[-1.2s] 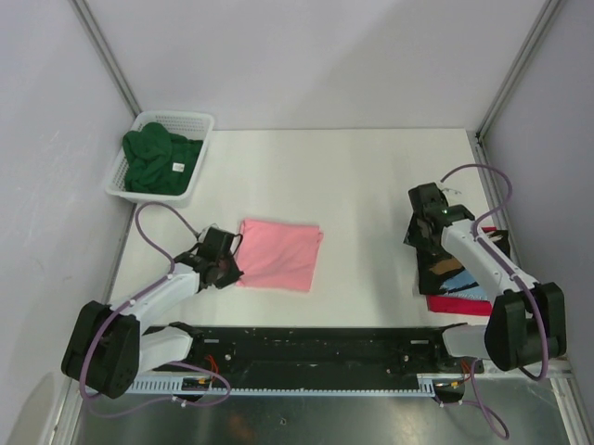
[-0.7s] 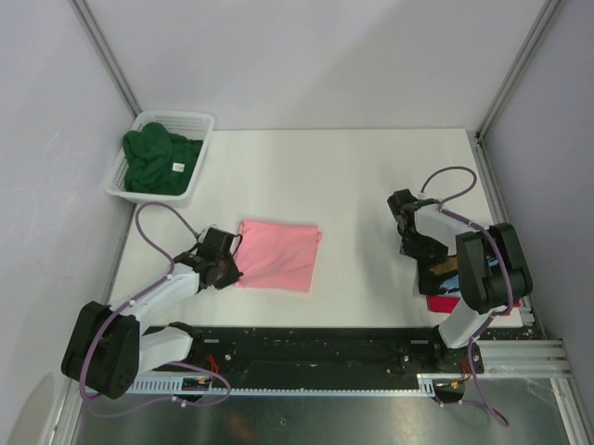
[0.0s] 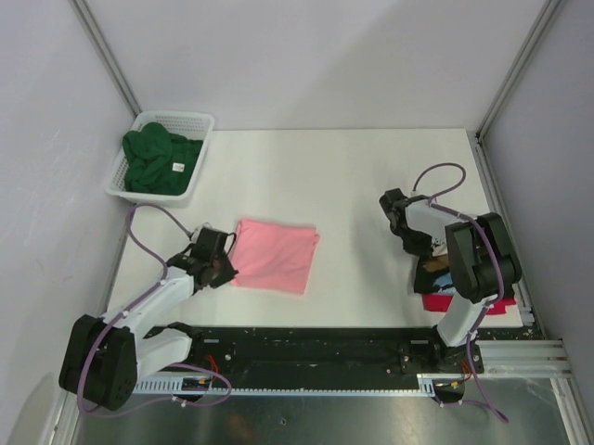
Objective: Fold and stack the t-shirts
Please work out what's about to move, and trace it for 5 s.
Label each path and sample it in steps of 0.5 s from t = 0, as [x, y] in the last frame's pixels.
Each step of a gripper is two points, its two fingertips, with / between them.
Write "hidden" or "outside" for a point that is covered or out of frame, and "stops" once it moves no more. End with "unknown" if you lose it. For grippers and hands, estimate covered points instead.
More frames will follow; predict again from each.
pink folded t-shirt: [275, 256] [270, 257] [267, 258] [266, 258] [265, 256] [262, 252] [273, 240] [330, 210] [377, 209] [392, 217] [395, 226]
black printed folded t-shirt: [458, 262] [403, 241] [386, 235] stops
red folded t-shirt: [461, 271] [408, 248] [391, 242] stops
robot's left gripper: [231, 276]/[231, 276] [227, 275]/[227, 275] [223, 276]/[223, 276] [223, 276]/[223, 276] [222, 276]/[222, 276] [227, 259]/[227, 259] [239, 239]/[239, 239] [294, 219]/[294, 219] [347, 220]/[347, 220] [359, 230]/[359, 230] [357, 252]/[358, 252]
robot's right gripper: [428, 256]/[429, 256] [361, 231]/[363, 232] [311, 215]/[333, 217] [297, 237]/[319, 240] [292, 244]/[308, 246] [287, 235]/[287, 235] [301, 223]/[301, 223] [364, 188]/[364, 188] [410, 188]/[410, 188] [422, 191]/[422, 191] [416, 202]/[430, 205]

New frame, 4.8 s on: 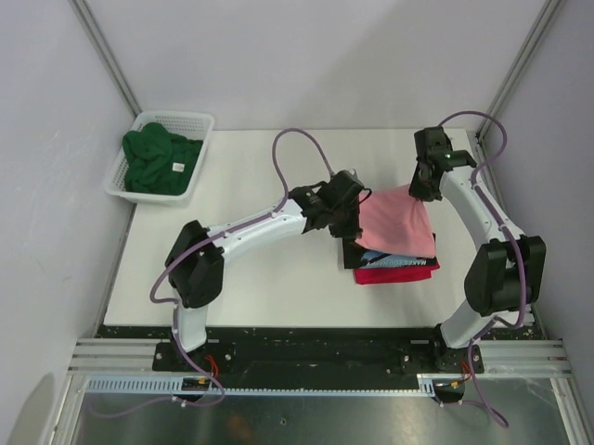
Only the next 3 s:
pink folded t-shirt: [396, 223] [393, 231] [388, 231] [388, 232] [411, 243] [443, 257] [449, 259]
black printed folded t-shirt: [386, 235] [386, 235] [386, 235] [387, 236] [409, 247] [440, 262] [445, 264]
red folded t-shirt: [391, 242] [391, 242] [391, 242] [392, 243] [414, 254] [444, 269] [450, 272]
robot's left gripper: [361, 236]/[361, 236] [346, 262]/[359, 262] [299, 241]/[313, 238] [269, 250]/[283, 246] [270, 252]/[283, 248] [271, 252]/[284, 249] [263, 251]/[288, 247]
robot's right gripper: [421, 199]/[421, 199] [411, 195]/[435, 201] [343, 189]/[363, 195] [313, 212]/[332, 218] [335, 226]/[354, 234] [384, 236]/[402, 248] [358, 218]/[380, 228]

